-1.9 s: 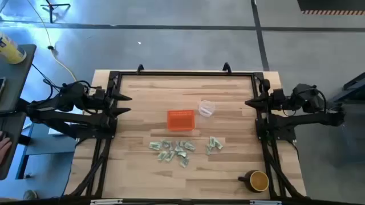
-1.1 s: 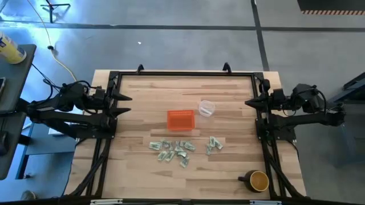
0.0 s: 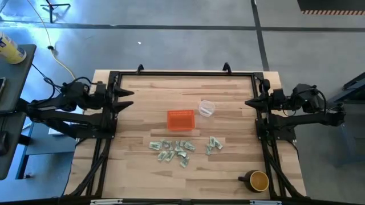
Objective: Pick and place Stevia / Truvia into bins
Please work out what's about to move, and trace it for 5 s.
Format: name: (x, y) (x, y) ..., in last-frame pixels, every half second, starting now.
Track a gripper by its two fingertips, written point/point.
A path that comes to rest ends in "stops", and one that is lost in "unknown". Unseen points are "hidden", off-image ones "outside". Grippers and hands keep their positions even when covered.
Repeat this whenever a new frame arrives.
robot's left gripper: (135, 93)/(134, 102) (142, 88)/(143, 93) (157, 103)/(156, 106) (161, 118)/(160, 121) (156, 128)/(155, 132) (152, 125)/(152, 129) (150, 124)/(150, 128) (150, 122)/(151, 127) (151, 119)/(152, 124) (151, 118)/(152, 122) (151, 117)/(153, 121)
robot's right gripper: (244, 103)/(244, 103) (245, 103)/(245, 103) (246, 97)/(246, 97) (239, 87)/(239, 87) (219, 128)/(223, 124) (224, 149)/(227, 141) (220, 154)/(222, 146) (217, 147)/(220, 139) (215, 149)/(217, 141) (218, 146)/(218, 145) (208, 130)/(208, 130)

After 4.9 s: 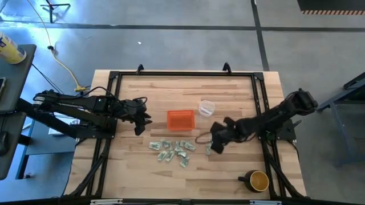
robot's right gripper: (214, 135)/(214, 135) (185, 120)/(185, 120) (179, 120)/(181, 115) (207, 144)/(208, 135) (217, 144)/(214, 135) (215, 138)/(220, 133) (210, 140)/(217, 139) (206, 144)/(213, 143) (210, 142)/(211, 141) (197, 127)/(197, 127) (181, 120)/(182, 118)

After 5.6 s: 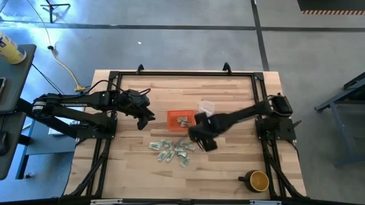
green sweetener packet: (204, 146) hidden hidden hidden (186, 122) hidden hidden (182, 119) stops
robot's left gripper: (154, 115)/(155, 119) (154, 114)/(156, 118) (154, 112)/(156, 116) (155, 110)/(157, 113) (156, 109)/(158, 113) (155, 110)/(156, 114) (152, 121)/(152, 125) (152, 136)/(151, 141) (147, 135)/(147, 140) (139, 123)/(139, 128) (138, 119)/(138, 124)
robot's right gripper: (202, 138)/(199, 129) (207, 150)/(203, 142) (205, 150)/(201, 142) (206, 143)/(206, 140) (195, 131)/(195, 130) (182, 118)/(182, 117) (187, 125)/(186, 115) (206, 132)/(206, 121) (193, 149)/(194, 138) (188, 149)/(192, 139) (190, 151)/(194, 142)

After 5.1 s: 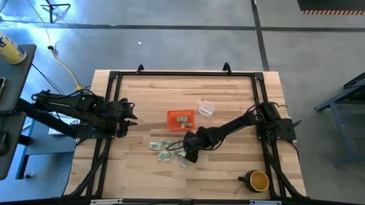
robot's right gripper: (190, 150)/(194, 141) (192, 145)/(194, 141) (187, 141)/(187, 141) (180, 116)/(181, 113) (187, 139)/(186, 130) (187, 147)/(184, 139) (186, 141)/(186, 137) (188, 143)/(188, 143) (184, 131)/(184, 131) (191, 144)/(188, 138) (186, 147)/(184, 138)

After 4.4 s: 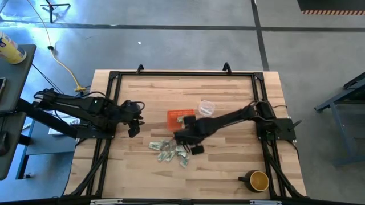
robot's right gripper: (191, 139)/(189, 134) (185, 146)/(183, 138) (186, 145)/(185, 137) (189, 145)/(189, 138) (189, 140)/(189, 140) (183, 118)/(183, 118) (181, 121)/(182, 119) (186, 140)/(184, 131) (190, 164)/(186, 156) (188, 168)/(184, 161) (188, 165)/(185, 158)

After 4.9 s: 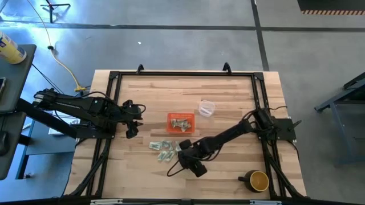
robot's left gripper: (142, 119)/(143, 124) (142, 119)/(143, 124) (143, 118)/(144, 123) (143, 118)/(144, 123) (143, 118)/(144, 123) (143, 118)/(144, 123) (147, 127)/(146, 132) (156, 143)/(155, 148) (152, 144)/(152, 150) (151, 143)/(151, 150) (156, 140)/(156, 150)
robot's right gripper: (188, 166)/(185, 159) (189, 155)/(189, 154) (189, 135)/(189, 134) (184, 126)/(184, 122) (187, 146)/(185, 138) (183, 164)/(181, 155) (187, 154)/(188, 145) (214, 151)/(214, 143) (223, 141)/(224, 133) (215, 125)/(218, 117) (214, 121)/(218, 114)

